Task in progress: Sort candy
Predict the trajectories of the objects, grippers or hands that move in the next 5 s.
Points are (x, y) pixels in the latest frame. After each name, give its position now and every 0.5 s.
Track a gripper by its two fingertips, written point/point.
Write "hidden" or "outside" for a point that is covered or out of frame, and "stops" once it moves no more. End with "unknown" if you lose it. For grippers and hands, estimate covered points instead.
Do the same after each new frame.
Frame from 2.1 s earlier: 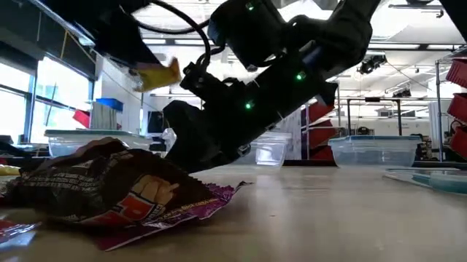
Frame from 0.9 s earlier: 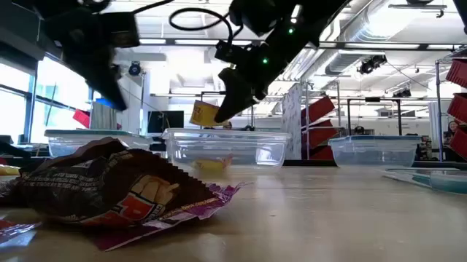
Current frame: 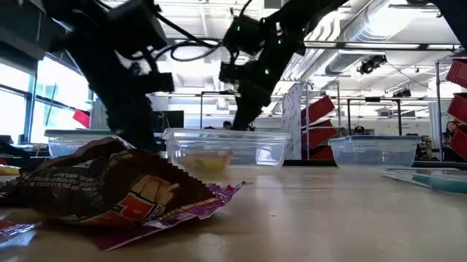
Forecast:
clear plastic container: (226, 148) (242, 150) stops
yellow candy packet: hidden hidden hidden hidden hidden hidden hidden (204, 122) (221, 145) (246, 164) (246, 164)
left gripper: (158, 162)/(146, 162) (184, 170)/(175, 171) (153, 156)/(147, 156) (143, 140)/(136, 143) (139, 167)/(120, 169) (162, 150)/(147, 153) (186, 133)/(173, 137) (209, 116)/(199, 121) (214, 134)/(199, 135) (197, 119)/(191, 121) (158, 136)/(153, 136)
right gripper: (234, 137)/(230, 135) (225, 158)/(220, 155) (219, 133)/(215, 130) (205, 94)/(201, 91) (198, 68)/(193, 63) (227, 107)/(221, 101) (255, 147)/(249, 140) (283, 186)/(277, 179) (280, 182)/(274, 176) (273, 162)/(268, 156) (257, 106)/(252, 99)

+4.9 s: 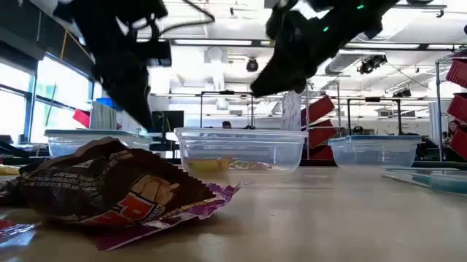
clear plastic container: (241, 150) (243, 150) (250, 150) (257, 150) (259, 150) (261, 150) (265, 150) stops
yellow candy packet: (209, 165) (211, 165) (220, 166) (230, 166) (237, 166) (245, 166) (254, 165) stops
yellow candy packet: (204, 163) (206, 163) (215, 164) (224, 164) (230, 164) (237, 164) (245, 164) stops
yellow candy packet: (246, 164) (246, 164) (241, 164) (234, 161) (233, 158) (231, 155) (233, 155) (227, 156) (228, 156) (230, 157) (231, 159)
left gripper: (153, 129)/(148, 129) (177, 157)/(171, 159) (191, 168)/(184, 170) (197, 166)/(190, 167) (198, 165)/(192, 167) (199, 164)/(193, 166) (199, 164)/(193, 166) (203, 161)/(197, 164) stops
right gripper: (255, 97)/(250, 88) (258, 142)/(253, 139) (241, 163)/(236, 160) (222, 156)/(217, 153) (236, 159)/(230, 156) (249, 162)/(243, 159) (256, 152)/(250, 150) (244, 157)/(239, 154) (244, 145)/(239, 143) (237, 146)/(232, 144) (227, 151)/(222, 149)

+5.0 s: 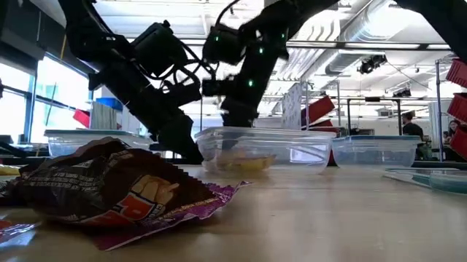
yellow candy packet: (253, 164) (255, 165) (253, 167) (242, 167) stops
yellow candy packet: (6, 170) (6, 170) (6, 170) (6, 170) (6, 170) (6, 170) (6, 170) (8, 169) (25, 152) (60, 114) (96, 76)
left gripper: (204, 160)/(198, 164) (201, 156)/(196, 159) (203, 157)/(198, 160) (197, 152)/(192, 154) (144, 117)/(135, 130) (52, 84)/(36, 107) (12, 102)/(0, 132) (14, 110)/(0, 158) (33, 103)/(16, 152) (68, 87)/(55, 116) (103, 72)/(94, 80)
right gripper: (227, 151)/(222, 149) (253, 146)/(247, 144) (264, 161)/(255, 159) (253, 149)/(247, 147) (220, 100)/(216, 97) (131, 102)/(125, 96) (120, 154)/(104, 148) (140, 176)/(122, 172) (147, 172)/(134, 168) (150, 159)/(140, 156) (153, 147)/(146, 145)

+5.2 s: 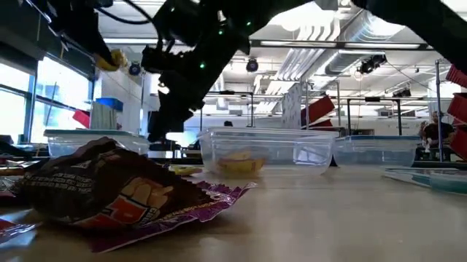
clear plastic container: (267, 150) (274, 150) (281, 151) stops
yellow candy packet: (242, 166) (250, 166) (257, 165) stops
yellow candy packet: (237, 162) (244, 162) (251, 162) stops
yellow candy packet: (235, 156) (242, 157) (250, 157) stops
yellow candy packet: (110, 60) (105, 63) (100, 66) (97, 86) (139, 86) (195, 92) (235, 115) (244, 140) (242, 150) stops
yellow candy packet: (181, 171) (179, 170) (178, 169) (214, 107) (248, 136) (253, 151) (252, 153) stops
left gripper: (117, 65)/(110, 65) (109, 70)/(103, 69) (102, 74)/(96, 73) (101, 92)/(95, 92) (145, 89)/(137, 91) (202, 93)/(194, 97) (243, 115)/(234, 119) (246, 131)/(231, 134) (200, 116)/(185, 117) (132, 86)/(123, 88) (97, 97)/(85, 99)
right gripper: (155, 142)/(148, 140) (165, 156)/(159, 154) (175, 170)/(169, 168) (219, 110)/(212, 107) (257, 138)/(249, 135) (266, 131)/(260, 129) (278, 117)/(273, 114) (275, 123)/(270, 119) (250, 116)/(245, 109) (221, 95)/(217, 82) (208, 95)/(202, 76)

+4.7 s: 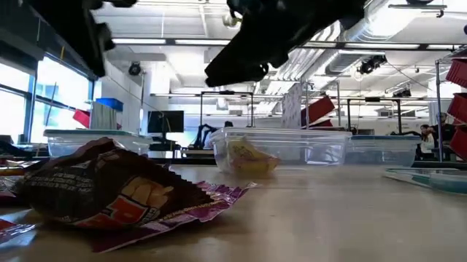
yellow candy packet: hidden hidden hidden hidden hidden hidden (198, 100) (238, 112) (239, 143) (239, 147) (239, 148)
brown PayDay candy bar: (109, 190) (111, 191) (112, 191) (116, 194) (124, 199) stops
purple candy packet: (169, 215) (169, 216) (170, 216) (181, 220) (208, 229) stops
left gripper: (105, 74)/(98, 76) (91, 111)/(76, 114) (78, 149)/(54, 152) (89, 156)/(66, 159) (138, 118)/(131, 119) outside (115, 31)/(79, 58) (119, 71)/(78, 91) (126, 83)/(82, 100) (141, 91)/(96, 105) (146, 94)/(100, 107)
right gripper: (209, 87)/(205, 71) (207, 101)/(200, 80) (204, 115)/(194, 89) (200, 134)/(190, 111) (196, 160)/(186, 153) (212, 178)/(191, 169) (215, 103)/(205, 90) (248, 109)/(239, 102) (242, 134)/(234, 130) (237, 128)/(232, 124) (223, 109)/(218, 104)

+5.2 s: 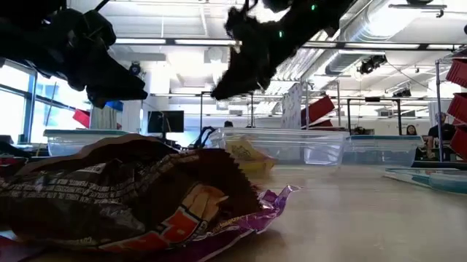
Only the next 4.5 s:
yellow candy packet: (253, 166) (251, 165) (248, 164) (247, 164) (246, 164) stops
yellow candy packet: hidden hidden hidden hidden hidden hidden (205, 126) (242, 133) (242, 141) (242, 149)
left gripper: (147, 95)/(101, 108) (148, 94)/(101, 107) (150, 92)/(102, 105) (142, 106)/(97, 112) (136, 117)/(100, 119) (128, 122)/(121, 124) (100, 132)/(94, 136) (78, 136)/(71, 141) (68, 153)/(54, 157) (57, 169)/(36, 173)
right gripper: (217, 100)/(211, 95) (218, 113)/(211, 104) (244, 155)/(240, 152) (215, 164)/(204, 157) (192, 173)/(177, 164) (198, 168)/(188, 162) (225, 125)/(219, 120) (254, 128)/(249, 124) (249, 129)/(244, 125) (244, 130)/(240, 127)

